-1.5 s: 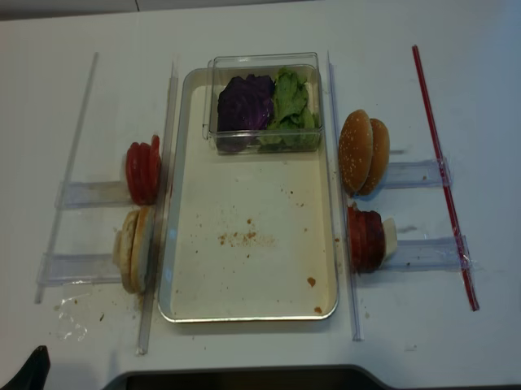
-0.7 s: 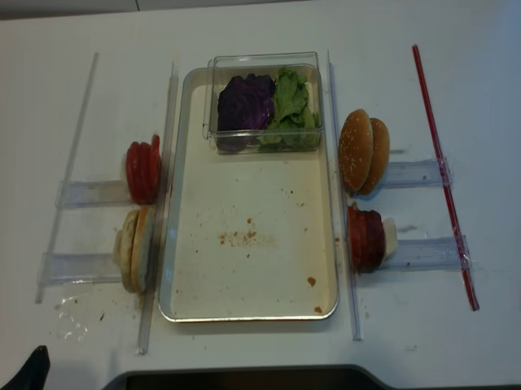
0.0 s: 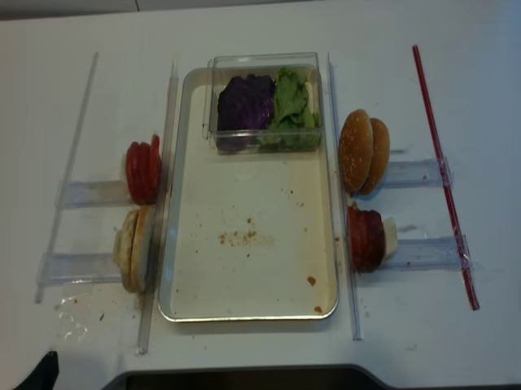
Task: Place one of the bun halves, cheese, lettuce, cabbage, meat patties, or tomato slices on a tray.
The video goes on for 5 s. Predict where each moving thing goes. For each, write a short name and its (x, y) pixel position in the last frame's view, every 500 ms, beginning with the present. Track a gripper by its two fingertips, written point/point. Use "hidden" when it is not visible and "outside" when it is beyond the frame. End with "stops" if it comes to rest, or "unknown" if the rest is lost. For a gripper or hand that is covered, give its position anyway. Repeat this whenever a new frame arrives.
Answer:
black gripper: (55, 352)/(72, 388) (63, 281)/(60, 307) (71, 211)/(48, 224) (90, 160)/(54, 162) (147, 188)/(113, 186) (174, 221)/(131, 217) (178, 231)/(132, 227) (180, 239)/(134, 236) (176, 244)/(136, 241) (169, 243)/(135, 241) (163, 241)/(135, 239)

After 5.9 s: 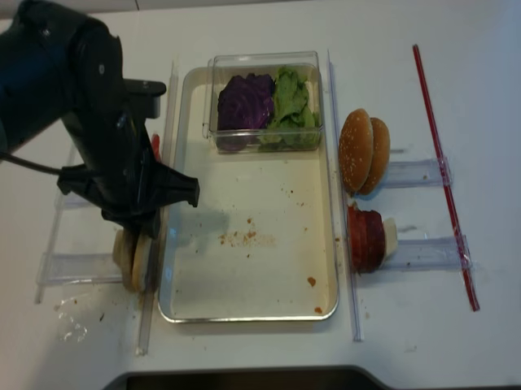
plain bottom bun half: (143, 250) (146, 247) (149, 243) (194, 240) (231, 240) (251, 243) (259, 230) (259, 228) (262, 233) stops
black gripper: (154, 238)/(135, 237) (155, 234)/(136, 233) (156, 230)/(138, 228) (197, 226)/(180, 226) (231, 225)/(216, 225) (249, 228)/(235, 228) (255, 216)/(241, 216) (253, 215)/(239, 214) (250, 204)/(230, 204) (238, 177)/(212, 177) (210, 146)/(181, 144)

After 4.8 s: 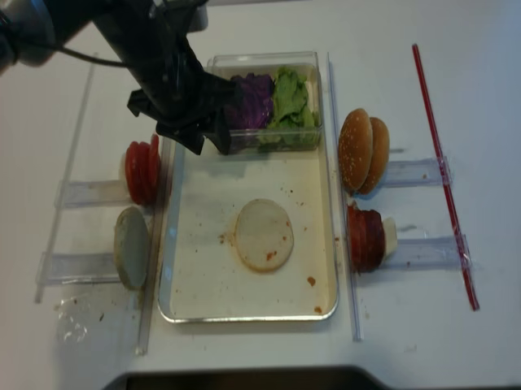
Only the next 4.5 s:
black gripper: (225, 154)/(198, 154) (189, 136)/(158, 133) (134, 133)/(101, 132) (83, 170)/(52, 177) (55, 251)/(42, 279) (34, 329)/(36, 376) (33, 347)/(43, 388) (30, 351)/(49, 388) stops

